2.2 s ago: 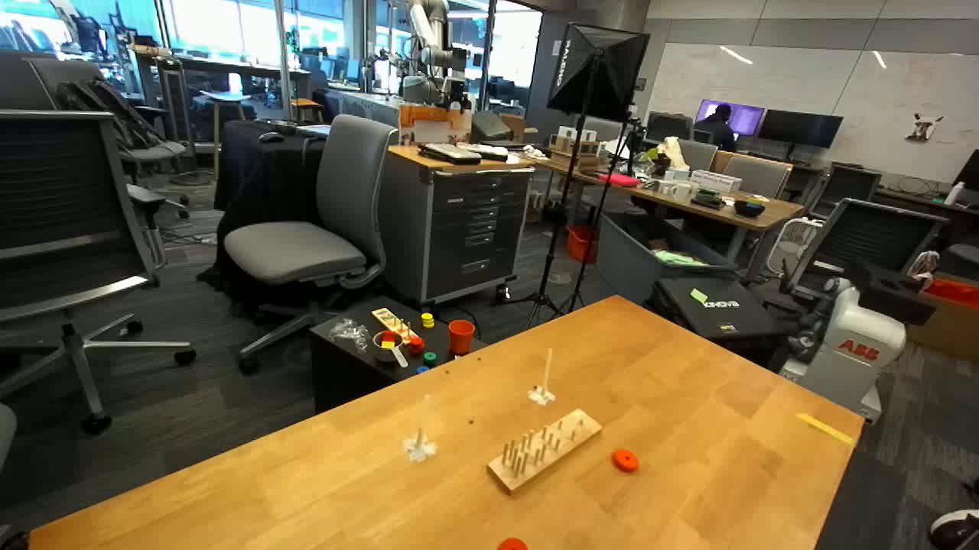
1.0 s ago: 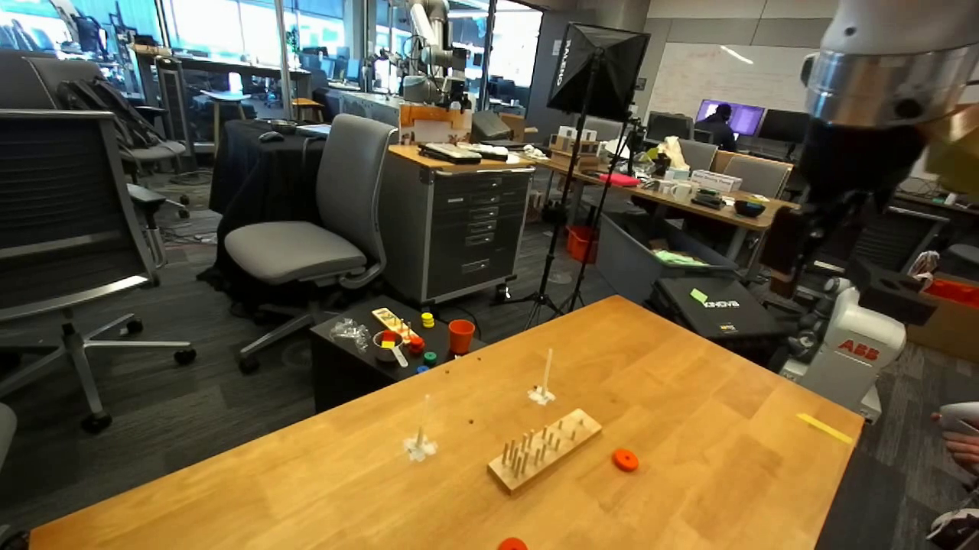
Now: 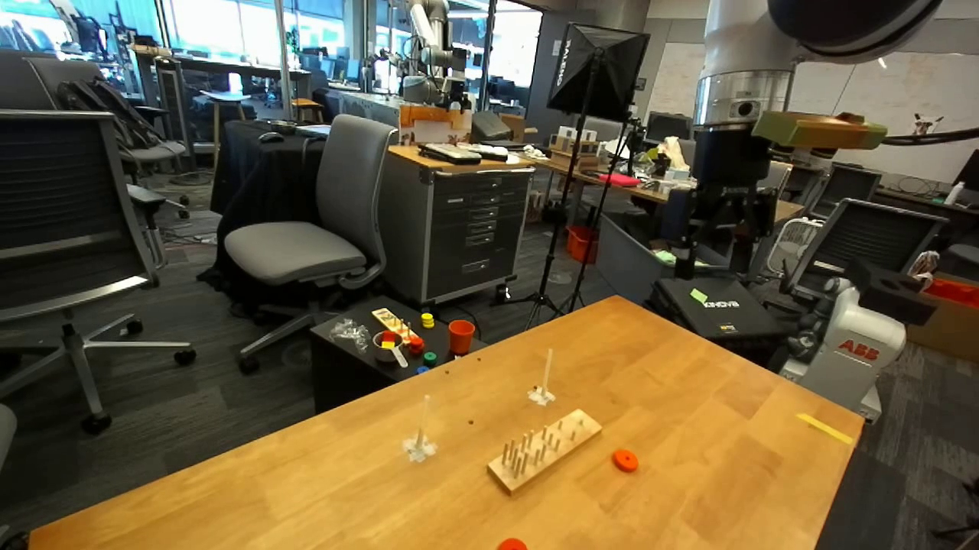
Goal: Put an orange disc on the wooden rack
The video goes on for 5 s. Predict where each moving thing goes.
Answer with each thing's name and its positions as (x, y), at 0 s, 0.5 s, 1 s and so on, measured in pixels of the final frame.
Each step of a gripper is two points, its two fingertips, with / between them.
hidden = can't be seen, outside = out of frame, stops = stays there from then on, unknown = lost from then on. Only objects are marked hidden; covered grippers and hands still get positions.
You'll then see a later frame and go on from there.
gripper: (737, 271)/(686, 278) (713, 348)/(660, 353) (687, 399)/(632, 401) (667, 398)/(612, 398) (682, 436)/(627, 437) (670, 448)/(616, 446) (656, 456)/(602, 451) (656, 460)/(602, 453) (652, 462)/(607, 455) (646, 461)/(613, 456) (630, 455)/(625, 454)

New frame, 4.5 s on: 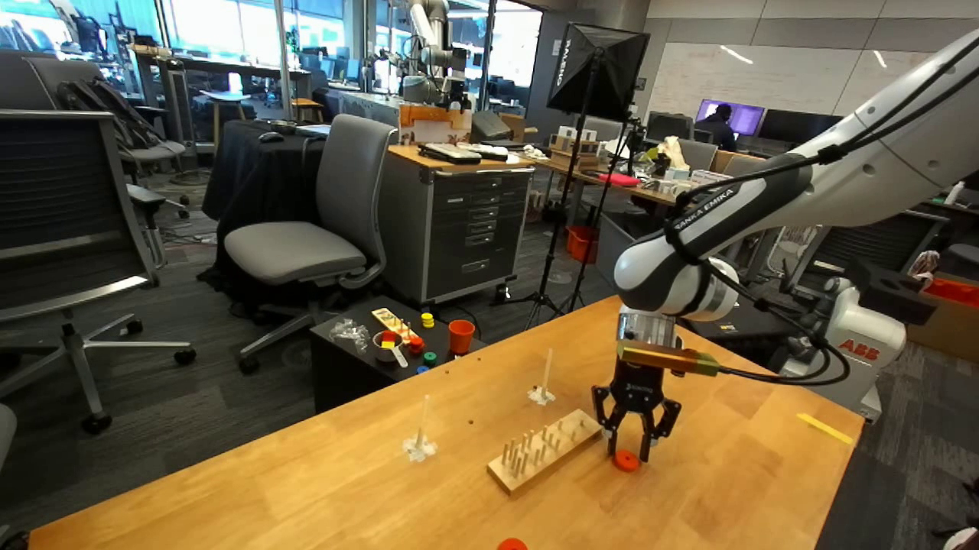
wooden rack with pegs: (545, 451) (545, 451) (545, 451) (545, 451) (545, 451) (545, 451) (556, 451) stops
gripper: (645, 461)/(614, 456) (629, 455)/(626, 455) (632, 458)/(610, 453) (645, 459)/(593, 447) (651, 469)/(596, 463) (649, 469)/(594, 465) (645, 472)/(604, 469) (642, 470)/(628, 469) (642, 470)/(628, 469) (656, 471)/(610, 467) (650, 479)/(593, 476)

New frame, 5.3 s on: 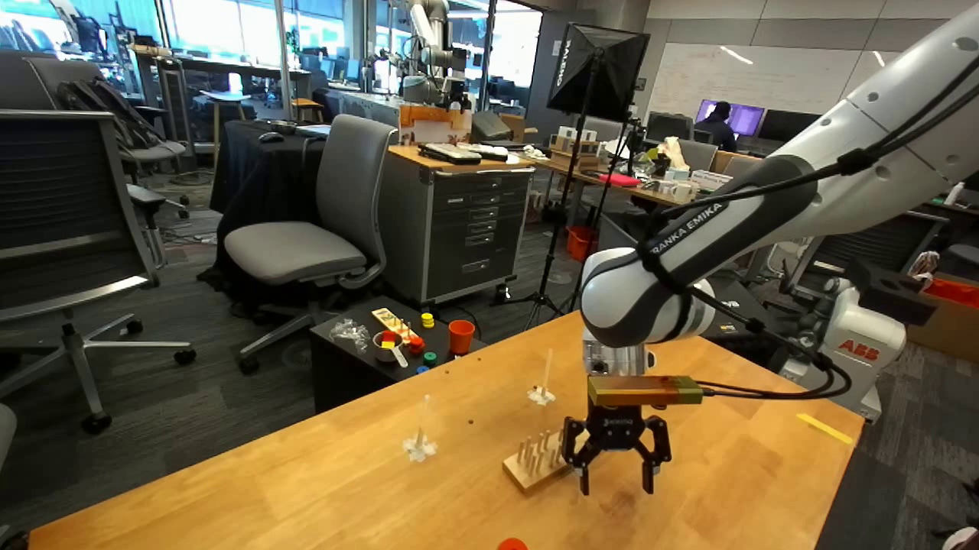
gripper: (647, 491)/(588, 493) (662, 520)/(606, 546) (662, 548)/outside outside outside outside outside outside outside stops

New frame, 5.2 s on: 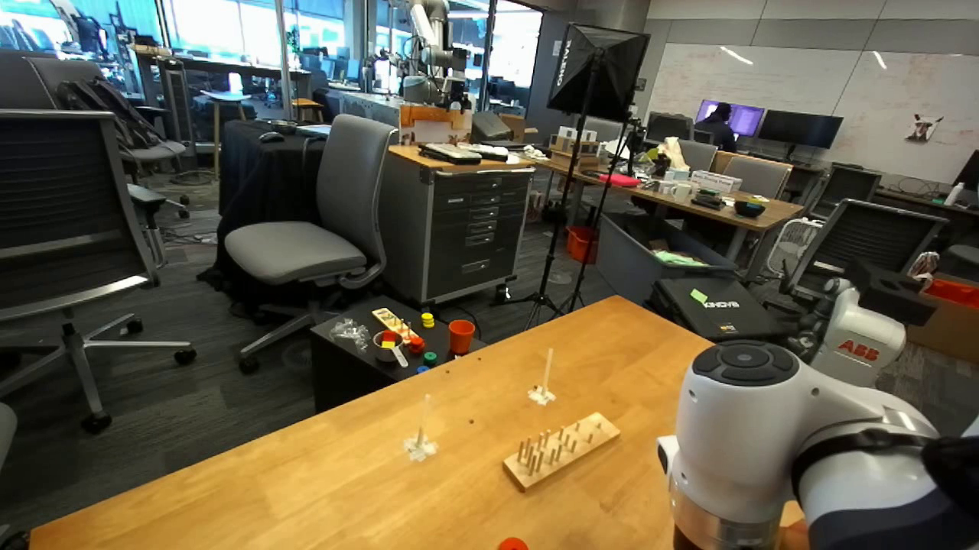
orange disc: hidden hidden hidden hidden hidden hidden (617, 476) (611, 446) (613, 431) (607, 428) (597, 429)
gripper: outside outside outside outside outside (652, 531)/(635, 548) (624, 469)/(605, 481) (619, 442)/(598, 450) (627, 429)/(606, 434) (619, 429)/(597, 433) (607, 428)/(585, 432)

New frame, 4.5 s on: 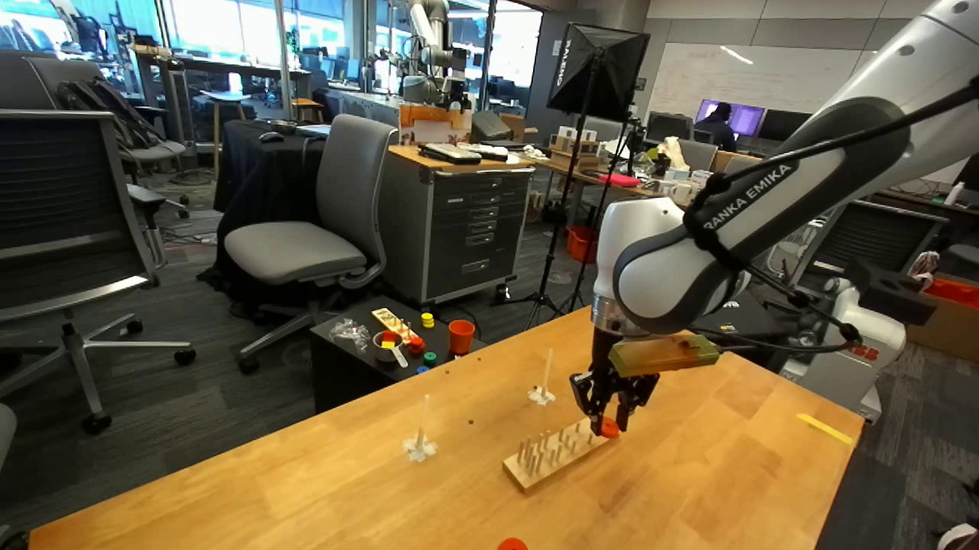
orange disc: (607, 428) (598, 429) (590, 432) (589, 433) (590, 431) (590, 431) (587, 431) (585, 431) (583, 432) (586, 437) (590, 445)
gripper: (620, 428)/(598, 432) (607, 428)/(585, 432) (602, 434)/(580, 438) (600, 433)/(578, 437) (602, 431)/(580, 435) (603, 431)/(581, 434) (600, 432)/(578, 436) (596, 433)/(574, 437) (594, 434)/(572, 437) (595, 434)/(573, 437) (604, 446)/(582, 450)

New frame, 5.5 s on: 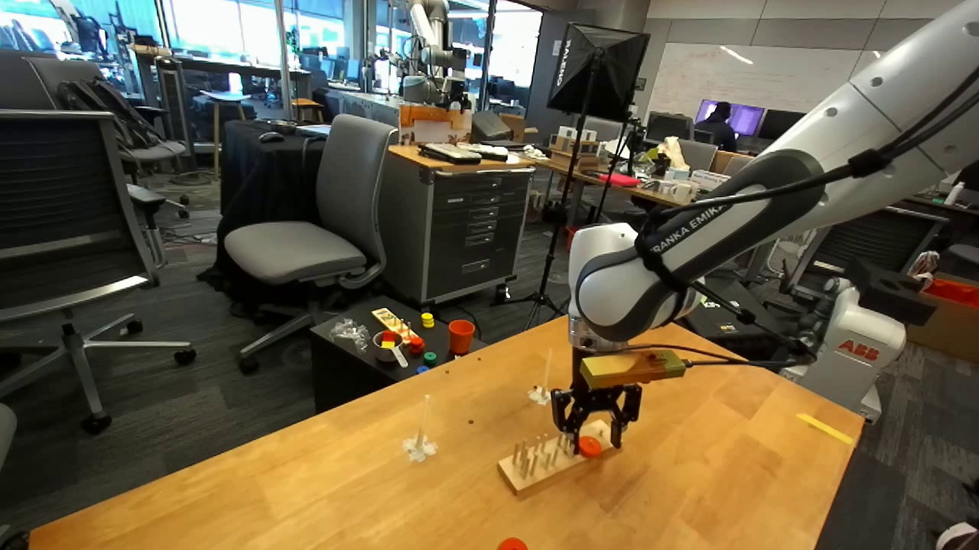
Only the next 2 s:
gripper: (614, 446)/(577, 452) (617, 421)/(565, 430) (616, 370)/(563, 379) (595, 316)/(544, 324) (591, 293)/(538, 302)

